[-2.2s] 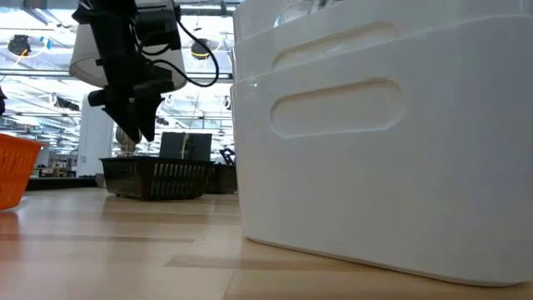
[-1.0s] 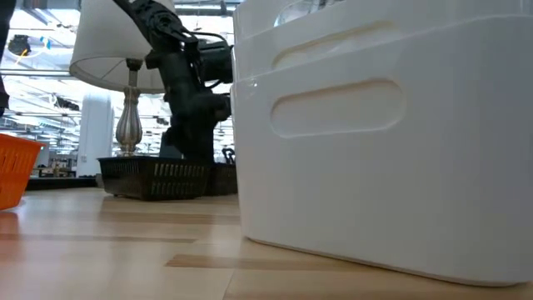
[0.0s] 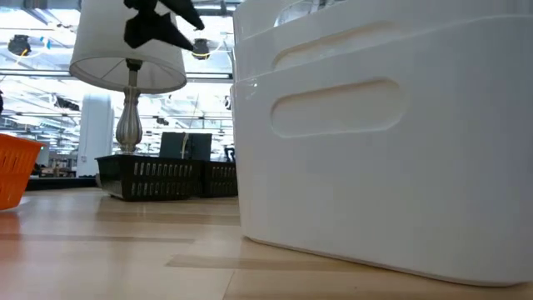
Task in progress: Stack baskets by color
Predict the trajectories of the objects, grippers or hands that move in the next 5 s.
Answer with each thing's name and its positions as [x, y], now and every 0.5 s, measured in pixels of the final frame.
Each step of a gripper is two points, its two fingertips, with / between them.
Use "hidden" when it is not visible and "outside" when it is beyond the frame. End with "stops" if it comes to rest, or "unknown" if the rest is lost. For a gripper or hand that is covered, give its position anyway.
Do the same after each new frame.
robot's left gripper: [193, 49]/[202, 31] [257, 59]/[264, 47] [273, 73]/[274, 72] [274, 64]/[274, 64] [302, 86]/[302, 86] [317, 132]/[317, 132] [305, 170]/[305, 170] [269, 156]/[269, 156] [314, 116]/[314, 116] [322, 133]/[322, 133] [318, 159]/[318, 159]
robot's right gripper: [394, 137]/[400, 133] [434, 150]/[438, 148] [430, 180]/[431, 180] [396, 170]/[396, 170] [413, 133]/[414, 133] [435, 142]/[435, 142] [436, 137]/[437, 137] [430, 149]/[430, 149] [434, 149]/[435, 149] [425, 152]/[425, 152] [427, 166]/[428, 166]

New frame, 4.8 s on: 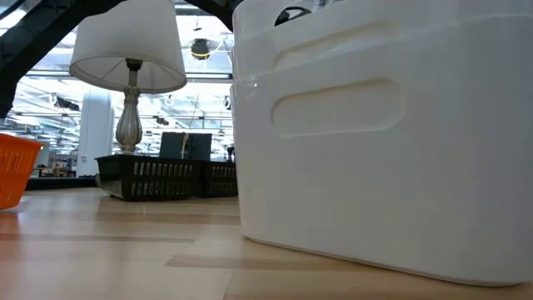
robot's left gripper: [322, 139]/[322, 139] [308, 175]/[308, 175] [314, 176]/[314, 176] [322, 172]/[322, 172] [318, 176]/[318, 176] [325, 162]/[325, 162] [310, 136]/[310, 136] [300, 103]/[300, 103] outside [125, 64]/[135, 65] [123, 141]/[133, 142]
robot's right gripper: [429, 166]/[430, 166] [426, 166]/[427, 166] [422, 173]/[423, 173] [403, 190]/[403, 190] [380, 188]/[381, 188] [367, 159]/[367, 159] [372, 113]/[372, 113] [386, 58]/[386, 59] [374, 99]/[375, 101] [372, 115]/[377, 120] [373, 107]/[377, 112]

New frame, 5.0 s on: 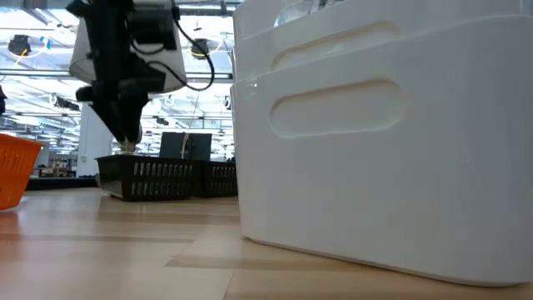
black slotted basket: [150, 178] [150, 178] [154, 172] [184, 126] [212, 134] [215, 160] [210, 162] [205, 165] [204, 170] [204, 175] [204, 175]
robot's left gripper: [123, 141]/[133, 142] [123, 171]/[130, 172] [119, 175]/[119, 175] [142, 113]/[142, 113] [192, 131]/[192, 131] [184, 156]/[184, 156] [171, 155]/[175, 154] [191, 122]/[198, 118] [192, 140]/[192, 140] [187, 145]/[187, 145] [263, 114]/[269, 109]
robot's right gripper: [373, 107]/[377, 112] [373, 107]/[377, 112] [374, 108]/[377, 112] [375, 109]/[378, 113] [380, 113]/[383, 117] [384, 116]/[386, 119] stops

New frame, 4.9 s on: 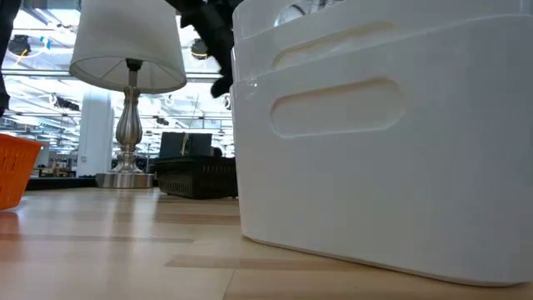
black slotted basket: hidden hidden hidden hidden hidden [254, 48] [238, 78] [232, 90] [223, 100] [214, 116] [213, 129]
robot's left gripper: [260, 110]/[264, 107] [271, 155]/[281, 152] [269, 182]/[277, 181] [289, 146]/[289, 146] [242, 86]/[242, 86] [224, 58]/[224, 58] [212, 94]/[212, 94] [206, 99]/[206, 98] [211, 99]/[211, 99] [191, 125]/[191, 125] [184, 135]/[184, 134]

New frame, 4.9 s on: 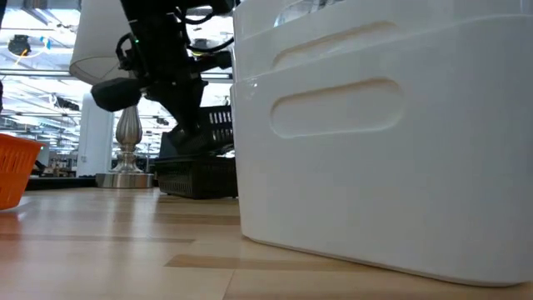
black slotted basket: [212, 129] [213, 131] [215, 132] [222, 131] [220, 130] [220, 129] [220, 130] [219, 134] [213, 143] [207, 153] [205, 162]
robot's left gripper: [191, 134]/[191, 134] [180, 135]/[180, 135] [181, 135]/[181, 135] [190, 133]/[190, 133] [190, 134]/[190, 134] [192, 133]/[192, 133] [192, 132]/[192, 132] [186, 133]/[189, 132] [182, 136]/[195, 131] [193, 123]/[206, 116] [194, 103]/[206, 97]

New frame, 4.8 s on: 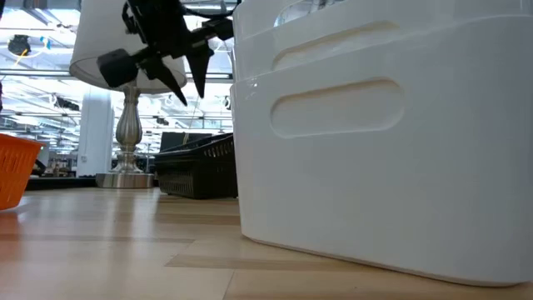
black slotted basket: [205, 159] [204, 165] [204, 170] stops
orange slotted basket: [10, 171] [10, 171] [10, 171] [10, 171] [10, 171] [10, 171] [52, 172] hidden hidden hidden hidden
robot's left gripper: [186, 105]/[199, 99] [213, 107]/[225, 103] [167, 124]/[175, 124] [68, 96]/[72, 94] [20, 96]/[10, 94] outside outside [119, 70]/[119, 69] [209, 68]/[209, 68] [253, 110]/[253, 110] [249, 143]/[249, 143]

